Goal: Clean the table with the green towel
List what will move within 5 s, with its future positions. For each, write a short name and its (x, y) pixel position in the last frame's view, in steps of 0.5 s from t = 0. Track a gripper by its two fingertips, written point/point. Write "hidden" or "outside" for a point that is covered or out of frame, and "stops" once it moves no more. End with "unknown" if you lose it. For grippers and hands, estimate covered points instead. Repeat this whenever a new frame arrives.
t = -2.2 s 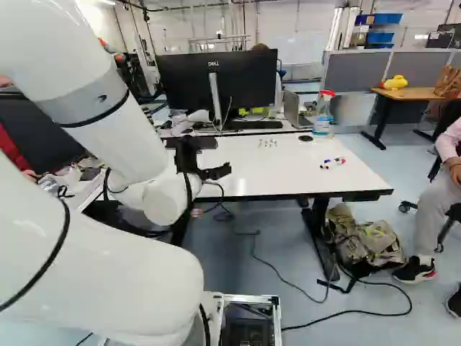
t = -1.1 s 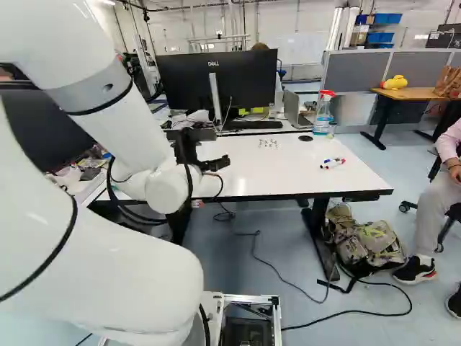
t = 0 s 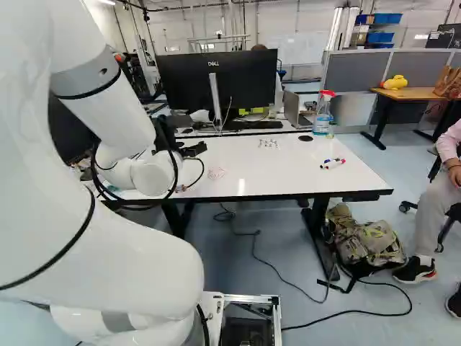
green towel: (135, 177) (135, 177) (135, 177) (135, 177) (135, 177) (135, 177) (135, 177) (135, 177) (135, 176) (143, 172) (154, 166)
robot's right gripper: (172, 148)/(203, 145) (161, 149)/(192, 144) (149, 149)/(181, 143) (139, 152)/(171, 145) (133, 162)/(164, 154) (129, 170)/(159, 161) (129, 179)/(159, 170) (135, 178)/(155, 172) (142, 176)/(148, 174) (147, 170)/(153, 168) (157, 161)/(163, 159)

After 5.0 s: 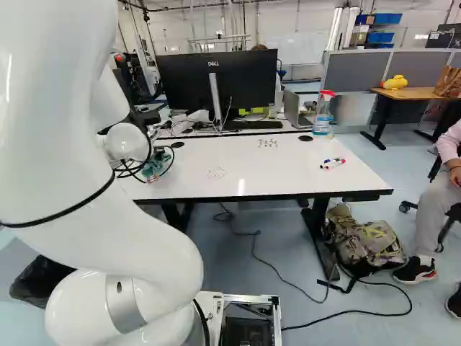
green towel: (154, 166) (166, 164) (176, 164) (186, 164) (194, 164) (200, 165) (200, 169) (200, 174) (200, 176) (200, 177) (205, 180)
robot's right gripper: (157, 161)/(163, 159) (167, 160)/(173, 159) (178, 160)/(184, 159) (189, 160)/(195, 159) (200, 160)/(206, 159) (203, 160)/(209, 160) (203, 164)/(209, 164) (203, 172)/(209, 171) (203, 178)/(209, 178) (203, 178)/(209, 178) (206, 181)/(212, 181)

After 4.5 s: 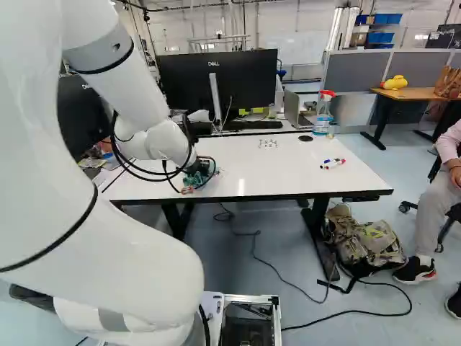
green towel: (200, 177) (205, 180) (213, 180) (222, 175) (227, 169) (224, 165) (216, 166) (216, 168) (219, 170) (221, 173) (226, 168)
robot's right gripper: (203, 178)/(209, 178) (206, 181)/(212, 181) (216, 182)/(222, 182) (226, 177)/(232, 177) (230, 170)/(235, 170) (227, 164)/(232, 165) (218, 167)/(224, 167) (210, 172)/(216, 172) (210, 178)/(216, 178) (222, 175)/(228, 176) (230, 170)/(236, 170)

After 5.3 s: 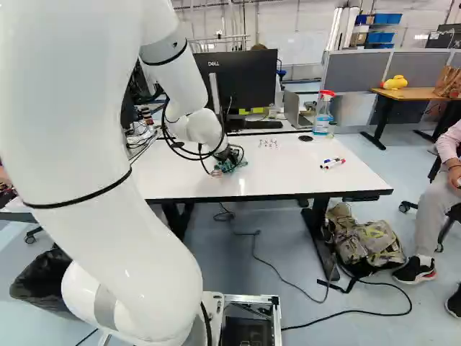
green towel: (230, 165) (223, 165) (216, 166) (207, 170) (204, 172) (194, 170) (185, 171) (176, 174) (181, 170) (192, 164) (205, 160)
robot's right gripper: (232, 166)/(237, 167) (227, 163)/(232, 163) (218, 167)/(223, 167) (208, 172)/(214, 172) (206, 172)/(212, 172) (197, 168)/(202, 168) (185, 170)/(191, 169) (177, 172)/(184, 171) (182, 168)/(188, 167) (193, 161)/(200, 160) (206, 158)/(212, 158)

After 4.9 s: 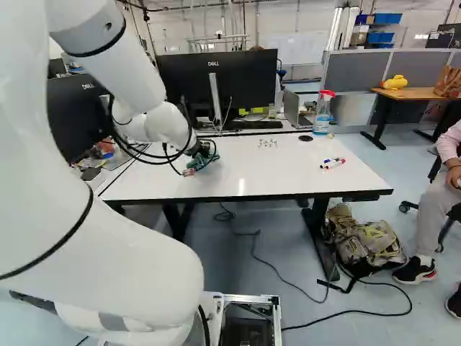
green towel: (202, 161) (214, 156) (225, 153) (236, 150) (246, 147) (255, 144) (264, 142) (268, 143) (271, 144) stops
robot's right gripper: (204, 158)/(210, 158) (216, 155)/(221, 155) (227, 151)/(233, 151) (238, 148)/(243, 148) (248, 145)/(253, 145) (258, 142)/(263, 142) (267, 139)/(272, 139) (276, 136)/(281, 137) (276, 138)/(281, 139) (276, 144)/(280, 145) (275, 146)/(280, 147)

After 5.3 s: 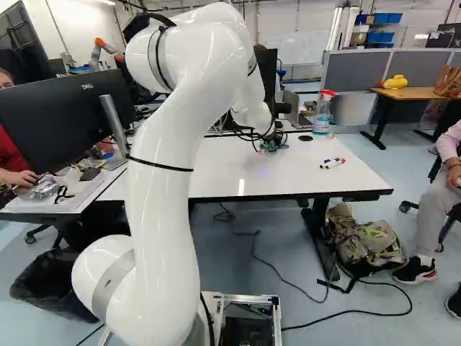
green towel: (273, 146) (275, 145) (277, 143) (277, 141) (272, 138) (266, 140) (261, 142) (256, 145) (255, 148) (262, 150) (269, 149)
robot's right gripper: (275, 146)/(280, 147) (275, 147)/(280, 148) (279, 145)/(284, 145) (279, 141)/(284, 141) (275, 138)/(279, 138) (267, 139)/(272, 139) (261, 142)/(265, 142) (256, 146)/(261, 146) (256, 150)/(261, 150) (264, 151)/(269, 152) (273, 148)/(277, 149)

